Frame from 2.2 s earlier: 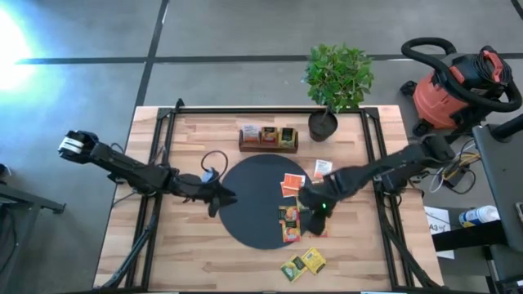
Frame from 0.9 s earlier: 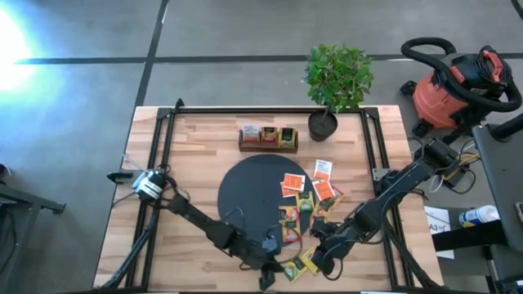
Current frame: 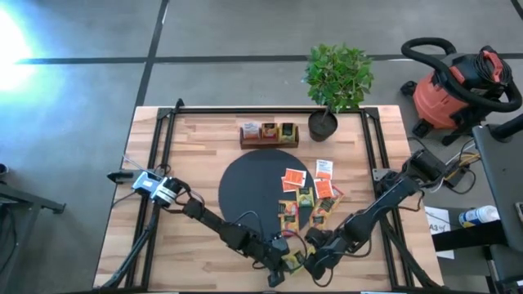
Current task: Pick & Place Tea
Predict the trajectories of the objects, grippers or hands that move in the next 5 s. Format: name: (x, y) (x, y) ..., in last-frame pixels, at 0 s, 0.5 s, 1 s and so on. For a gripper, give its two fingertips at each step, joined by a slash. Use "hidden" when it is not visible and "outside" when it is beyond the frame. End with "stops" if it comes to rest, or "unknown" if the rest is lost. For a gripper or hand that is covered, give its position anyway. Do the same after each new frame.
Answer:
yellow-green tea bag: (293, 261) (292, 260) (291, 258) (290, 240) (286, 198) (283, 156) (281, 131) hidden hidden hidden hidden
robot's left gripper: (287, 267)/(287, 267) (288, 265)/(288, 265) (289, 262)/(289, 262) (290, 259)/(290, 259) (274, 223)/(274, 223) (242, 197)/(242, 197) (228, 173)/(228, 173) (224, 157)/(224, 157) stops
robot's right gripper: (306, 264)/(310, 260) (304, 260)/(308, 255) (299, 257)/(302, 252) (301, 254)/(301, 254) (305, 221)/(305, 221) (294, 157)/(294, 157) (290, 135)/(290, 135) (292, 130)/(292, 130) (293, 131)/(293, 131) (292, 135)/(292, 135) (292, 138)/(292, 132)

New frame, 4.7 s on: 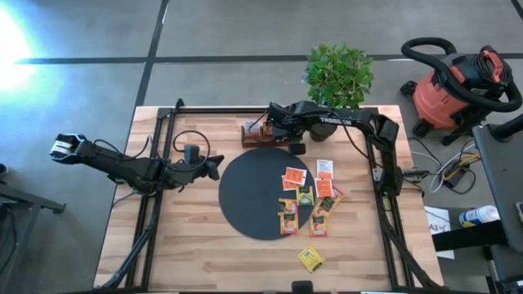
yellow-green tea bag: (305, 195) (305, 195) (305, 195) (305, 195) (305, 195) (305, 195) (305, 195) (305, 196) (306, 196) (306, 196) (297, 174)
robot's left gripper: (224, 156)/(224, 156) (224, 156)/(224, 156) (231, 164)/(231, 164) (259, 186)/(259, 186) (295, 209)/(295, 209) (306, 207)/(306, 207) (303, 204)/(303, 204) (302, 204)/(302, 204) (302, 203)/(302, 203) (302, 202)/(302, 202) (300, 190)/(300, 190)
robot's right gripper: (292, 136)/(292, 135) (292, 133)/(292, 125) (298, 168)/(300, 160) (310, 187)/(314, 182) (316, 186)/(320, 183) (317, 188)/(321, 184) (311, 187)/(315, 183) (306, 189)/(309, 186) (307, 191)/(308, 190) (309, 192)/(309, 191) (303, 181)/(303, 181)

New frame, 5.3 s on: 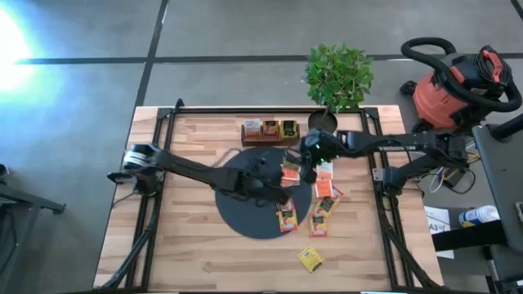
yellow-green tea bag: (292, 161) (279, 139) (276, 129) (281, 129) (284, 129) (284, 130) (287, 130) stops
robot's left gripper: (284, 173)/(284, 173) (244, 166)/(244, 166) (235, 169)/(235, 169) (234, 169)/(234, 169) (234, 169)/(234, 169) stops
robot's right gripper: (296, 162)/(296, 162) (277, 137)/(277, 137) (285, 137)/(285, 137) (291, 132)/(291, 132) (287, 131)/(287, 131) (285, 131)/(285, 131) (286, 132)/(286, 132) (288, 135)/(288, 135) (295, 138)/(295, 138) (299, 130)/(301, 125) (291, 141)/(292, 136)

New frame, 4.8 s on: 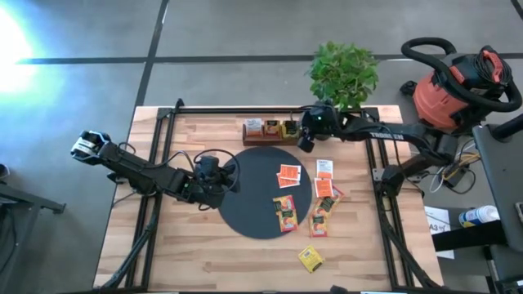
robot's left gripper: (235, 165)/(235, 165) (240, 173)/(240, 173) (268, 206)/(268, 206) (276, 220)/(276, 220) (297, 243)/(297, 243) (301, 263)/(301, 263) (302, 261)/(302, 261) stops
robot's right gripper: (296, 129)/(299, 123) (294, 173)/(294, 168) (304, 210)/(304, 206) (331, 244)/(330, 241) (330, 267)/(329, 263) (318, 276)/(319, 273) (317, 274)/(319, 270) (321, 271)/(323, 267) (323, 267)/(327, 263) (326, 266)/(332, 260) (318, 258)/(325, 254)

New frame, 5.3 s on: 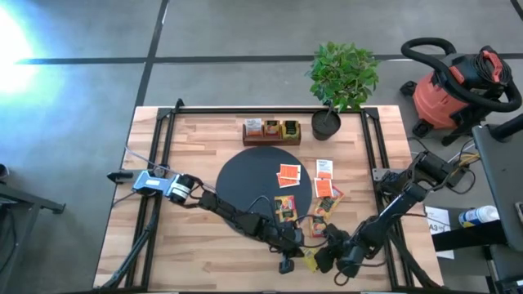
yellow tea bag: (312, 259) (313, 259) (331, 225) (315, 206) (303, 203) (290, 205) (277, 200) (275, 194) (273, 190) (275, 193) (277, 200)
robot's left gripper: (302, 256)/(302, 256) (304, 253)/(304, 253) (302, 224)/(302, 224) (283, 191)/(283, 191) (268, 173)/(268, 173) (271, 180)/(270, 180) (270, 186)/(268, 186) (267, 193)/(265, 193) (266, 193)/(266, 193) (269, 186)/(269, 186) (267, 198)/(267, 198)
robot's right gripper: (313, 255)/(318, 250) (315, 258)/(316, 257) (328, 230)/(328, 230) (319, 205)/(319, 205) (306, 204)/(306, 204) (298, 207)/(297, 207) (282, 199)/(282, 199) (279, 193)/(279, 193) (276, 188)/(276, 188) (280, 193)/(280, 188) (299, 196)/(301, 184)

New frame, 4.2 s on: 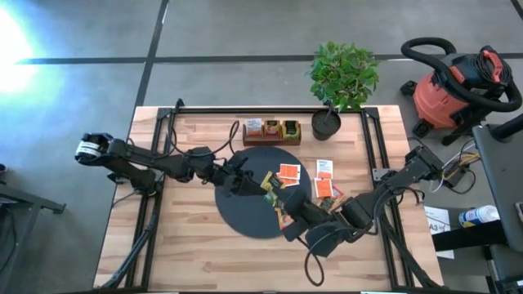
yellow tea bag: (273, 189) (276, 196) (278, 203) (283, 203) (288, 201) (288, 197) hidden hidden hidden hidden hidden
robot's left gripper: (268, 191)/(267, 191) (270, 184)/(270, 184) (269, 202)/(269, 202) (289, 208)/(289, 209) (289, 204)/(289, 204) (283, 194)/(286, 200) (258, 186)/(264, 190) (242, 176)/(249, 179) (224, 168)/(229, 170) (219, 164)/(224, 166) (219, 166)/(224, 168)
robot's right gripper: (275, 188)/(275, 188) (288, 195)/(290, 187) (298, 205)/(299, 194) (296, 209)/(295, 198) (298, 204)/(298, 195) (297, 191)/(297, 191) (293, 146)/(293, 146) (296, 133)/(296, 133) (293, 131)/(293, 131) (297, 130)/(297, 130) (297, 134)/(297, 134)

